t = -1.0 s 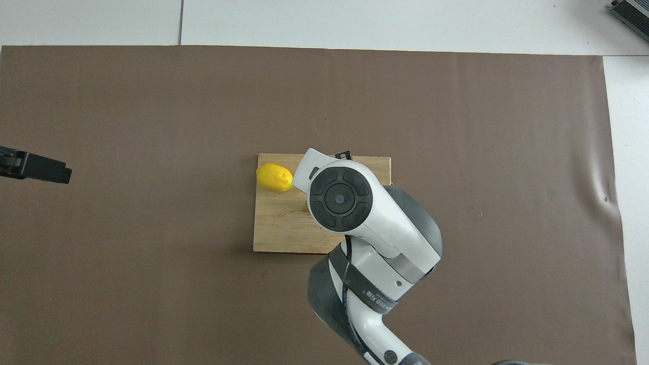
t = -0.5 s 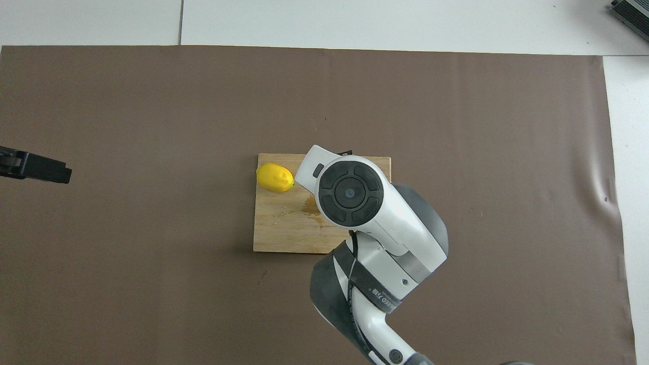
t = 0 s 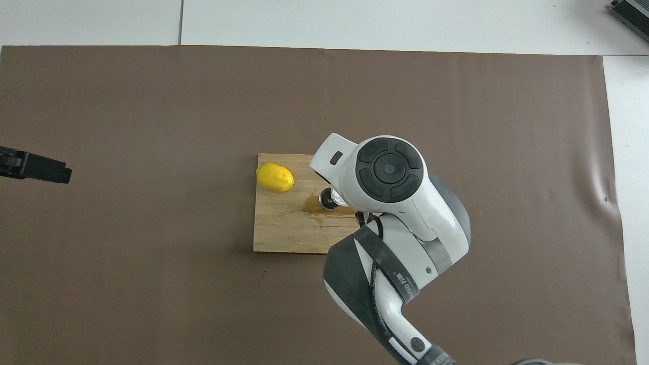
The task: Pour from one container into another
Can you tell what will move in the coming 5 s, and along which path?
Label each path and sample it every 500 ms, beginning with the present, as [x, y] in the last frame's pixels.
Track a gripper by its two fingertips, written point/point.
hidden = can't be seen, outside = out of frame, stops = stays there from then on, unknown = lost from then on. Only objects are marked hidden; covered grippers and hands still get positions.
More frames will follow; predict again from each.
small clear glass cup: [343, 195] [399, 184] [451, 182] [472, 200] [478, 207] stops
robot's right gripper: [354, 180]/[358, 202] [390, 173]/[394, 196] [447, 173]/[450, 194] [468, 191]/[471, 211] [474, 200]/[476, 220] [472, 200]/[473, 218] [472, 197]/[476, 229] [490, 190]/[492, 227] [511, 190]/[507, 227] [515, 180]/[496, 213] [523, 164]/[484, 189]

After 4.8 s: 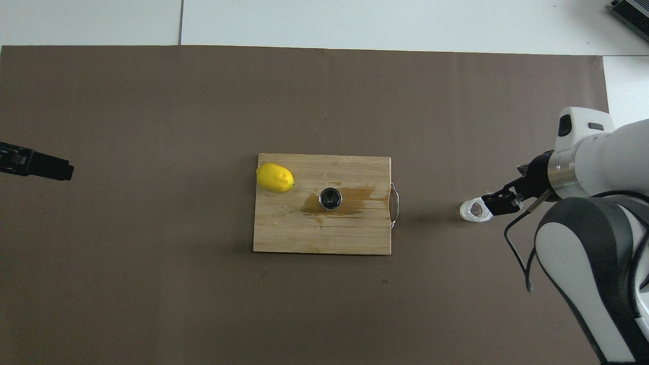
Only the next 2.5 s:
robot's right gripper: [520, 173]/[488, 201] [546, 150]/[499, 167] [578, 169]/[522, 166] [598, 180]/[541, 174] [602, 187]/[546, 180] [606, 189]/[549, 181]

